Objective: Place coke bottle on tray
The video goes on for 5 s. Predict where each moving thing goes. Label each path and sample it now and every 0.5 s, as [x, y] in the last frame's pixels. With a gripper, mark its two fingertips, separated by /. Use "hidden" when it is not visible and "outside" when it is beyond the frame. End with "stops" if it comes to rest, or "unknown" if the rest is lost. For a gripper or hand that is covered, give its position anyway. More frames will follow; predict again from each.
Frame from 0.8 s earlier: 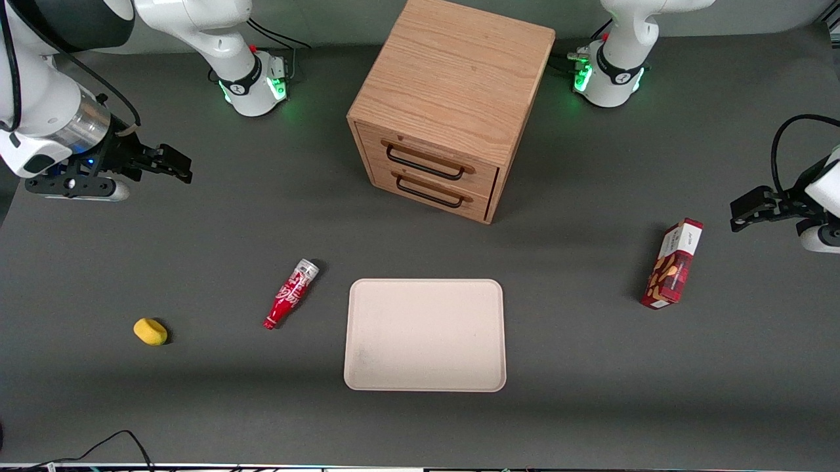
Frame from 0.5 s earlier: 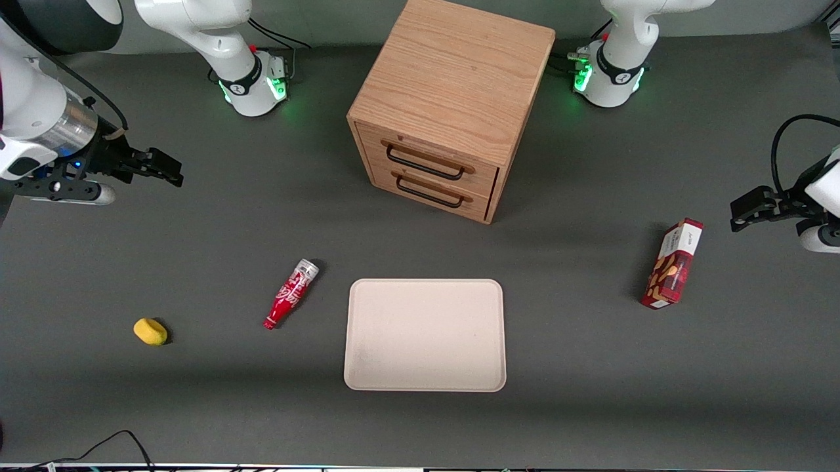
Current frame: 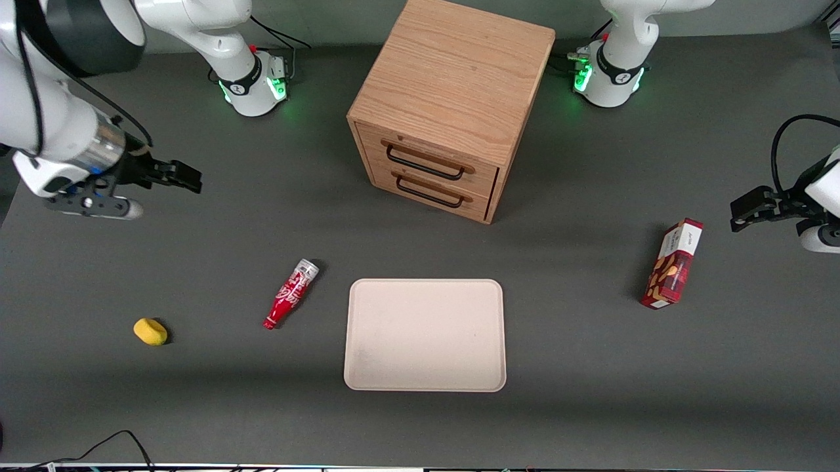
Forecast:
red coke bottle: [291, 292] [291, 292] [291, 292] [291, 292] [291, 292] [291, 293] [289, 294] [272, 279] [228, 246] [198, 228] [261, 263]
gripper: [155, 186]/[200, 190] [232, 225]/[268, 237] [261, 249]/[291, 266] [273, 266]/[301, 283] [280, 278]/[308, 295] [287, 283]/[306, 295] [289, 285]/[304, 295] [275, 275]/[291, 286] [221, 223]/[243, 234] [191, 212]/[216, 222] [247, 251]/[273, 254]

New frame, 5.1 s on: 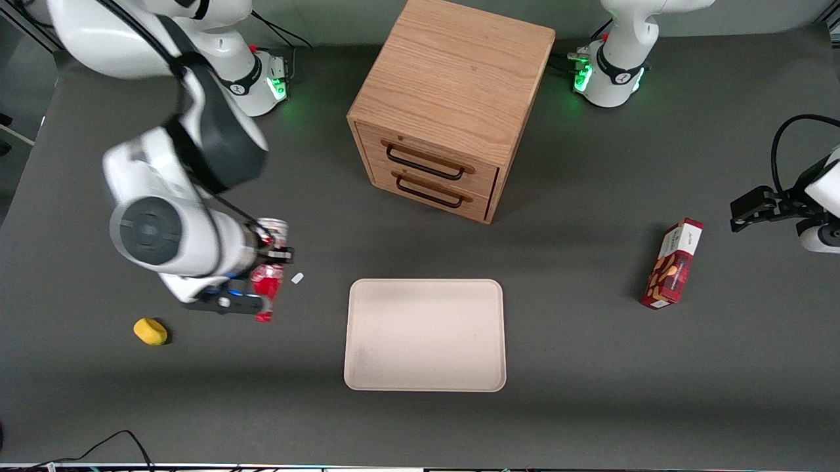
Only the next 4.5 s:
red coke bottle: [269, 267] [340, 305] [361, 322] stops
gripper: [258, 257]/[284, 259] [331, 300]/[354, 299] [351, 315]/[372, 314] [359, 319]/[380, 318] [353, 321]/[375, 320] [346, 321]/[382, 320] [346, 322]/[382, 320] [333, 309]/[371, 308] [261, 260]/[305, 256] [159, 177]/[206, 173]

